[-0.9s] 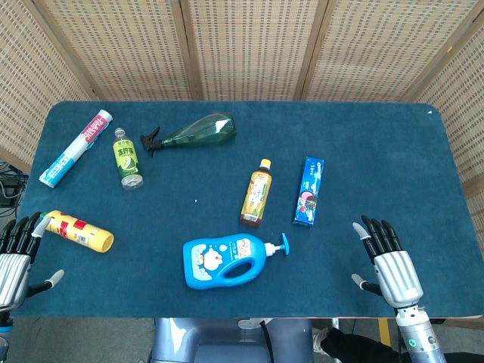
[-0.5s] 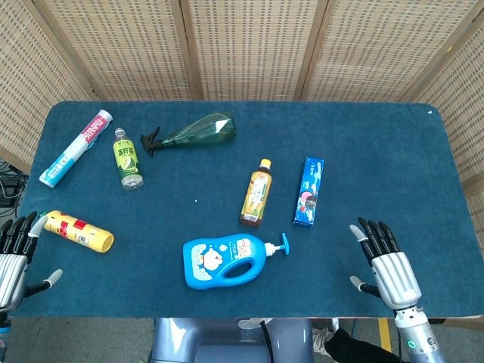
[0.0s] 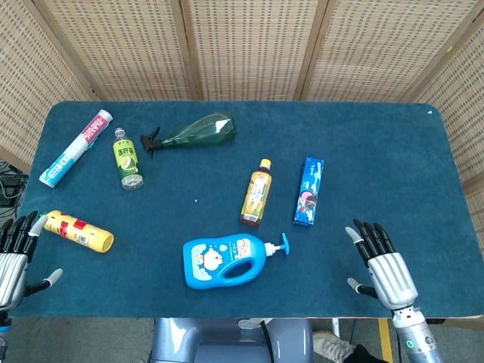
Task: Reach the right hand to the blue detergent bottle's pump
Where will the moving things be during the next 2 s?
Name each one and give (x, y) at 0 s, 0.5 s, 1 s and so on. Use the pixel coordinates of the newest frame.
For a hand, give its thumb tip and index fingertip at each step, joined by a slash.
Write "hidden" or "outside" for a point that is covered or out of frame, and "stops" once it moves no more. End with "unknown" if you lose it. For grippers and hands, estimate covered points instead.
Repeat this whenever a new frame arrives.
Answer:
right robot hand: (349, 280)/(346, 228) (329, 263)/(319, 216) (298, 250)/(277, 219) (265, 271)/(240, 251) (255, 281)/(230, 263)

